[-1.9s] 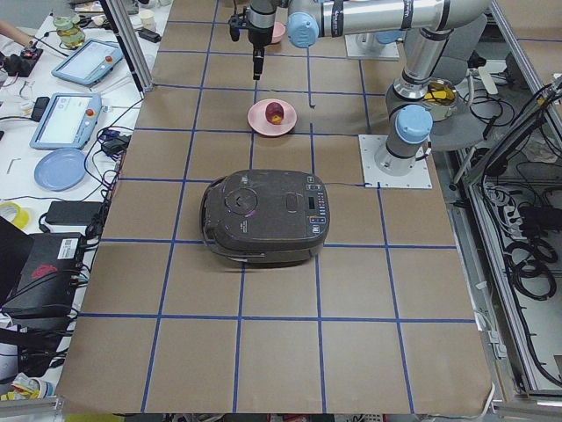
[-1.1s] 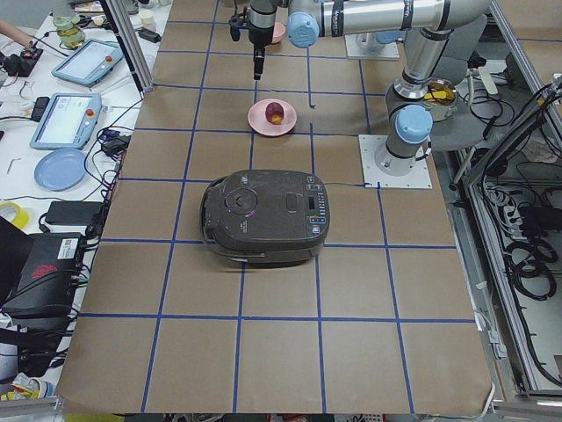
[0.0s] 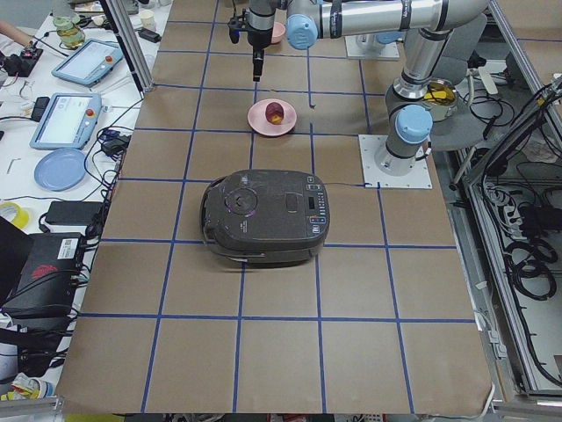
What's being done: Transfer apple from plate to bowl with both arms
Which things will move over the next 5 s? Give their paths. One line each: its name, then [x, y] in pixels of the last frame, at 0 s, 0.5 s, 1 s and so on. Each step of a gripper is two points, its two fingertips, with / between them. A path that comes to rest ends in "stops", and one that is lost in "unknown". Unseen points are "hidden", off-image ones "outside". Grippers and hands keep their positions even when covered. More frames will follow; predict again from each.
red apple: [275, 113] [275, 113] [275, 113] [275, 113] [275, 113] [275, 113] [275, 113] [275, 113] [268, 106] [261, 94] [255, 81]
robot's left gripper: [257, 83]/[257, 66] [257, 83]/[257, 66] [256, 86]/[255, 69] [260, 97]/[259, 81] [264, 108]/[264, 93] [264, 110]/[264, 95] [272, 122]/[269, 108] [275, 122]/[270, 107] [270, 117]/[268, 105] [257, 99]/[256, 87] [252, 89]/[251, 77]
robot's right gripper: [262, 1]/outside [262, 1]/outside [262, 1]/outside [263, 2]/outside [263, 3]/outside [264, 6]/outside [269, 23]/[269, 11] [270, 35]/[270, 24] [273, 29]/[273, 20] [276, 34]/[275, 27] [275, 32]/[275, 31]

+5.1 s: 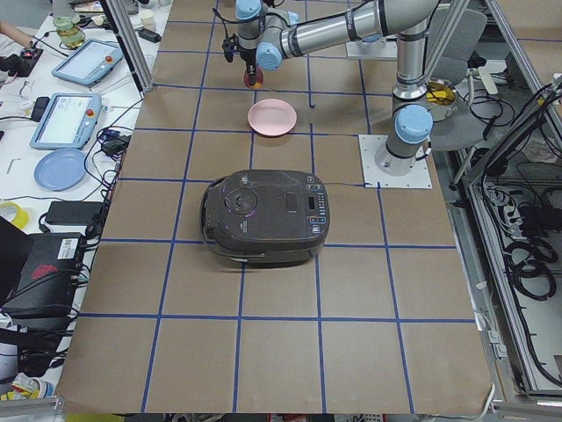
red apple: [253, 78] [253, 78] [253, 78] [253, 77] [253, 77] [253, 77] [254, 75] [262, 69] [270, 63] [277, 57] [277, 59]
robot's left gripper: [252, 88]/[251, 75] [253, 87]/[251, 75] [253, 86]/[251, 74] [253, 86]/[251, 74] [253, 86]/[251, 73] [253, 86]/[251, 73] [254, 84]/[252, 71] [262, 72]/[260, 60] [275, 62]/[273, 50] [277, 64]/[274, 53] [276, 69]/[273, 57]
robot's right gripper: [275, 31]/[274, 31] [268, 36]/[268, 36] [275, 56]/[275, 56] [277, 61]/[277, 61] [270, 56]/[269, 49] [267, 32]/[266, 20] [271, 2]/outside outside outside outside outside

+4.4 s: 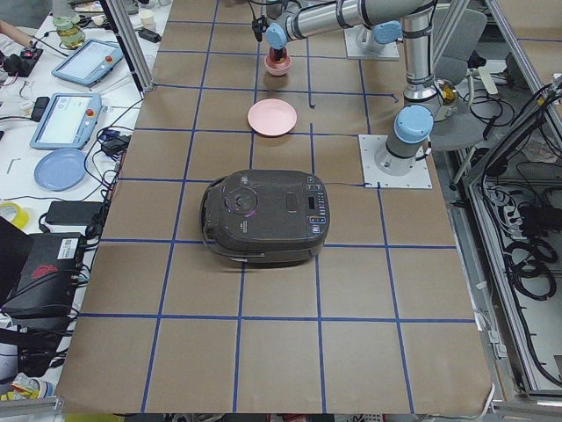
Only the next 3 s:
robot's left gripper: [277, 64]/[274, 52] [276, 69]/[273, 57] [275, 67]/[271, 51] [268, 66]/[268, 49] [266, 73]/[267, 56] [261, 68]/[261, 50] [258, 70]/[259, 53]

